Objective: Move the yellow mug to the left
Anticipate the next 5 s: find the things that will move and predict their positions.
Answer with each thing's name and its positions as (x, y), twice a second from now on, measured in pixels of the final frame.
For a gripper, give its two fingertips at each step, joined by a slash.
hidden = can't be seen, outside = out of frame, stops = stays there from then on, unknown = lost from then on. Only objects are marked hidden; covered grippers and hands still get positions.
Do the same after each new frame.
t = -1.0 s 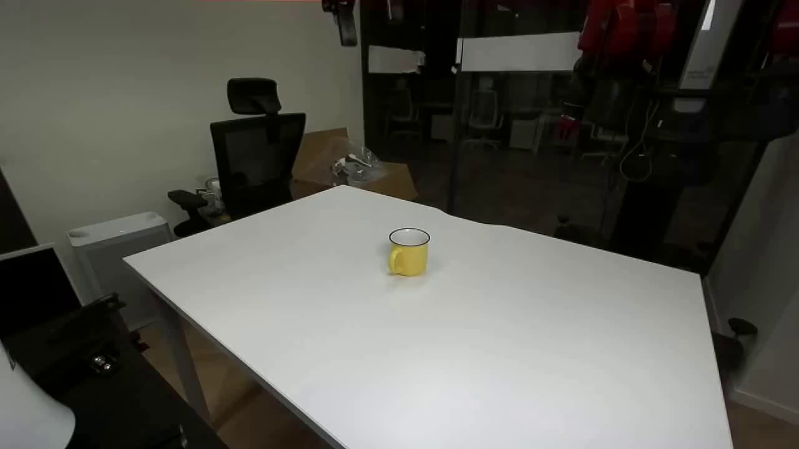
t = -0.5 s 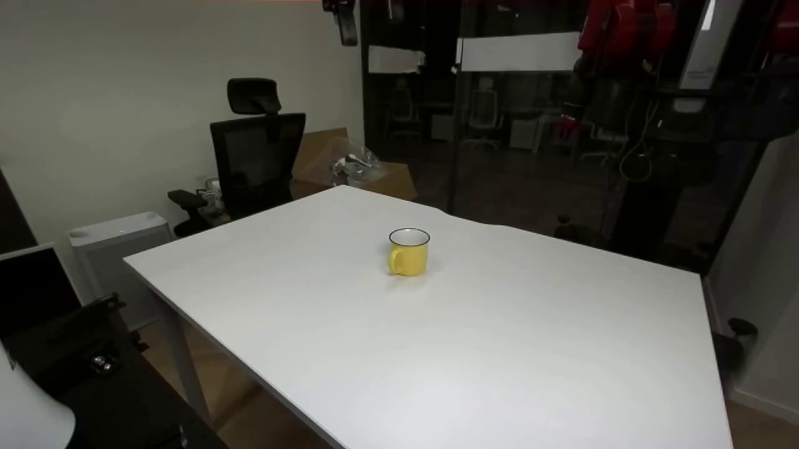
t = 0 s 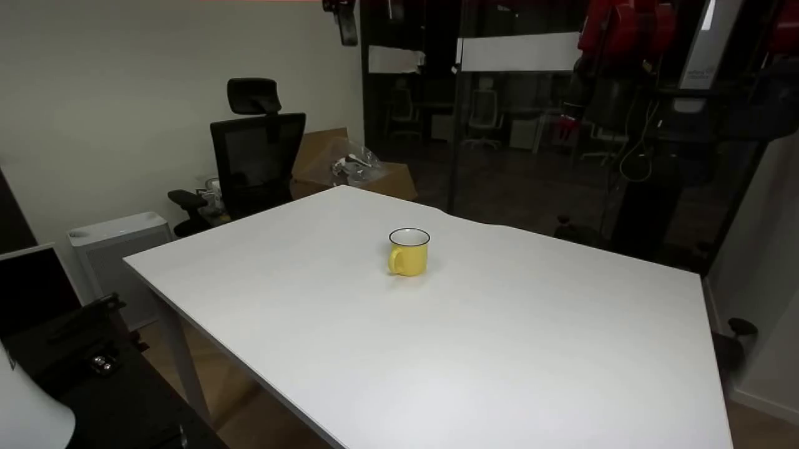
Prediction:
gripper: (396, 23)/(354, 44) (431, 35)/(387, 49) (452, 98)/(407, 94) (460, 117)/(416, 114) (455, 175)/(417, 170) (453, 175)/(414, 170) (407, 202)/(372, 200) (407, 209)/(372, 207) (403, 226)/(369, 224) (404, 242)/(368, 241) (410, 248)/(380, 250)

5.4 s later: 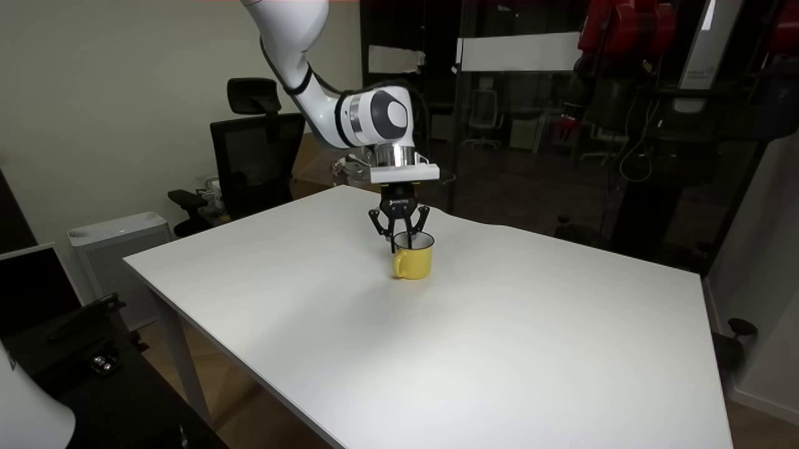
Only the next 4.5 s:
yellow mug: (413, 256) (406, 251) (400, 245) (393, 240) (386, 233) stops
gripper: (410, 250)/(395, 251) (408, 248)/(404, 249) (394, 238)/(390, 238) (381, 230)/(378, 231) (372, 221)/(369, 222) (371, 215)/(367, 216) (373, 216)/(370, 216) (380, 217)/(365, 218) (386, 201)/(356, 205) (376, 175)/(344, 179)

